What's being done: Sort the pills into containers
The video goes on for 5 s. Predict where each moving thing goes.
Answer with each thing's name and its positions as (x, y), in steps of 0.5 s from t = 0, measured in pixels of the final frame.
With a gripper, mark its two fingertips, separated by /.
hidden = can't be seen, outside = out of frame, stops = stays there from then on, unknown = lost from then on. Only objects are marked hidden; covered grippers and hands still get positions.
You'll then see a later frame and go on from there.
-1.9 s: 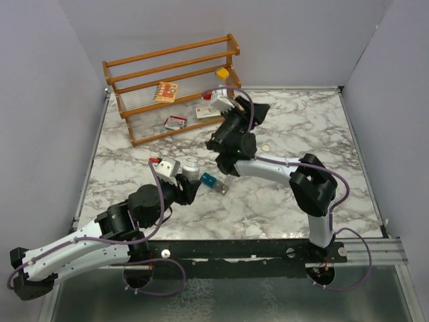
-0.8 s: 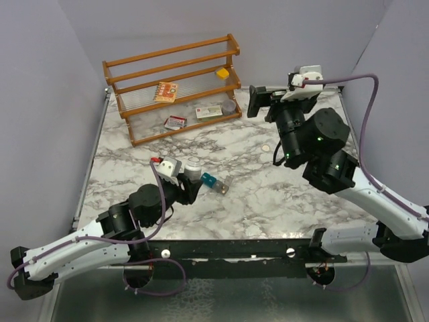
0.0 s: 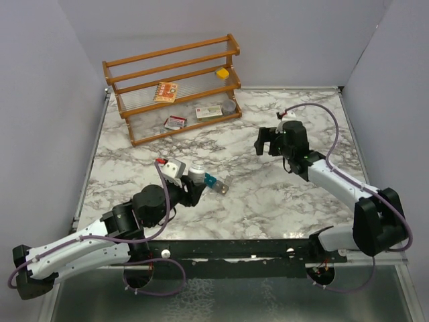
robot's right gripper: (256, 144)/(278, 142) (254, 150)/(275, 149) (254, 145)/(274, 145) (258, 149)/(274, 151) (264, 148)/(268, 149) (254, 151)/(256, 152) (264, 125)/(267, 125) (293, 139)/(294, 139) (298, 143)/(302, 144) (297, 136)/(301, 136) (297, 138)/(302, 139)

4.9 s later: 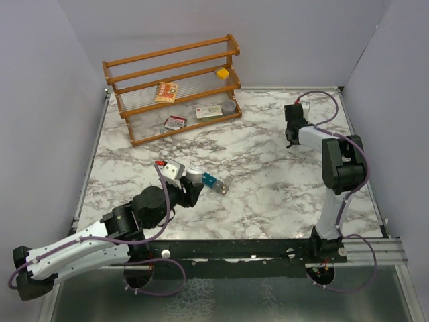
white pill bottle: (194, 174) (194, 174) (193, 173) (193, 179) (196, 185) (201, 187) (202, 187) (202, 187) (201, 187) (209, 180) (209, 172)
white bottle cap: hidden hidden hidden (262, 127) (259, 130) (263, 127) (259, 115) (226, 119) (205, 137) (203, 153) (204, 170)
robot's left gripper: (190, 178)/(202, 183) (190, 178)/(202, 183) (189, 177)/(201, 183) (189, 180)/(200, 187) (194, 184)/(203, 194) (202, 185)/(210, 196) (202, 185)/(210, 196) (202, 185)/(210, 197) (204, 184)/(212, 197) (208, 171)/(217, 185) (210, 162)/(221, 175)
robot's right gripper: (297, 138)/(301, 138) (301, 139)/(303, 139) (294, 139)/(294, 139) (276, 118)/(277, 118) (256, 132)/(256, 132) (262, 125)/(262, 125) (278, 111)/(278, 110) (224, 119)/(225, 118) (207, 139)/(207, 138) (208, 154)/(207, 154) (208, 171)/(208, 170)

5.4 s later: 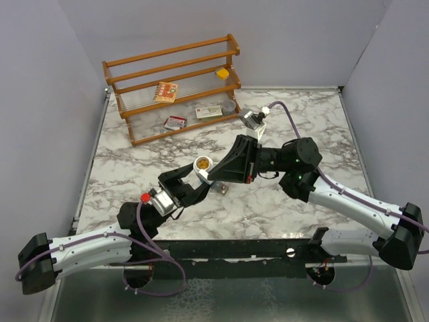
white pill bottle: (203, 168) (203, 170) (203, 171) (196, 173) (188, 173) (179, 166) (172, 161) stops
white bottle cap: (204, 176) (198, 175) (200, 170) (202, 199) (206, 227) (211, 238) (211, 240) (211, 240) (211, 240) hidden hidden
robot's left gripper: (204, 159)/(215, 173) (204, 162)/(215, 176) (203, 164)/(214, 178) (197, 166)/(208, 181) (190, 166)/(201, 181) (180, 160)/(193, 170) (166, 157)/(180, 164) (168, 158)/(182, 164) stops
robot's right gripper: (208, 175)/(208, 174) (201, 174)/(200, 173) (205, 169)/(205, 168) (205, 159)/(205, 158) (212, 152)/(212, 151) (218, 179)/(221, 177) (225, 219)/(235, 211) (218, 234)/(226, 226) (213, 237)/(219, 231) (214, 236)/(214, 235) (230, 206)/(231, 206)

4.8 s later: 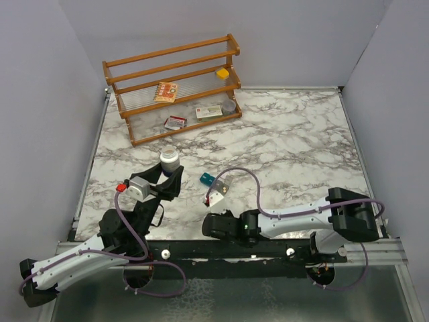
white pill bottle: (170, 161) (173, 162) (175, 161) (176, 160) (178, 159) (179, 159) (183, 161) (188, 163) (192, 165) stops
robot's left gripper: (168, 160)/(181, 165) (170, 160)/(184, 166) (173, 160)/(187, 166) (174, 158)/(188, 164) (175, 158)/(189, 164) (176, 158)/(190, 165) (181, 159)/(194, 166) (182, 161)/(195, 168) (189, 164)/(201, 171) stops
robot's right gripper: (220, 228)/(220, 228) (248, 196)/(249, 195) (256, 189)/(256, 188) (247, 194)/(256, 187) (252, 195)/(269, 189) (249, 179)/(273, 172) (243, 143)/(270, 136) (259, 149)/(278, 145) (258, 187)/(276, 185) (250, 193)/(269, 191) (250, 196)/(267, 195)

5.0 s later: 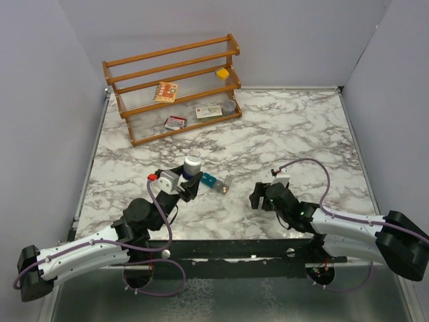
robot's right gripper: (251, 196)/(268, 195) (247, 196)/(262, 195) (246, 196)/(260, 196) (250, 196)/(258, 196) (242, 192)/(251, 192) (227, 180)/(237, 178) (226, 167)/(235, 166) (233, 184)/(238, 183) (243, 198)/(246, 198) (238, 206)/(244, 205) (235, 206)/(240, 205)

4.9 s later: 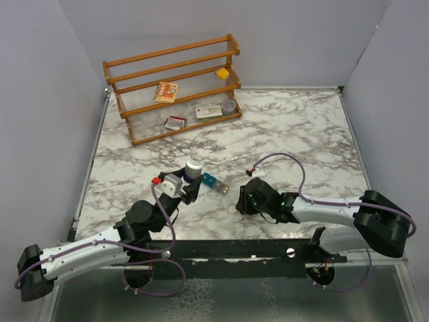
white pill bottle: (194, 169) (193, 169) (193, 169) (194, 169) (196, 169) (196, 167) (196, 167) (197, 167) (198, 169) (202, 177) (209, 188)
white bottle cap: (232, 209) (229, 209) hidden hidden hidden hidden (269, 179) hidden hidden hidden hidden
robot's left gripper: (190, 167)/(202, 175) (189, 167)/(202, 174) (188, 166)/(201, 173) (191, 167)/(203, 174) (193, 167)/(205, 174) (192, 165)/(204, 172) (192, 165)/(204, 172) (193, 165)/(205, 173) (193, 165)/(205, 172) (199, 174)/(210, 183) (209, 186)/(218, 197)
robot's right gripper: (237, 206)/(242, 205) (233, 206)/(234, 206) (242, 192)/(243, 192) (269, 178)/(270, 178) (270, 172)/(271, 172) (258, 184)/(262, 182) (265, 180)/(274, 178) (248, 141)/(272, 141) (255, 149)/(276, 149) (264, 172)/(280, 176) (267, 181)/(281, 185)

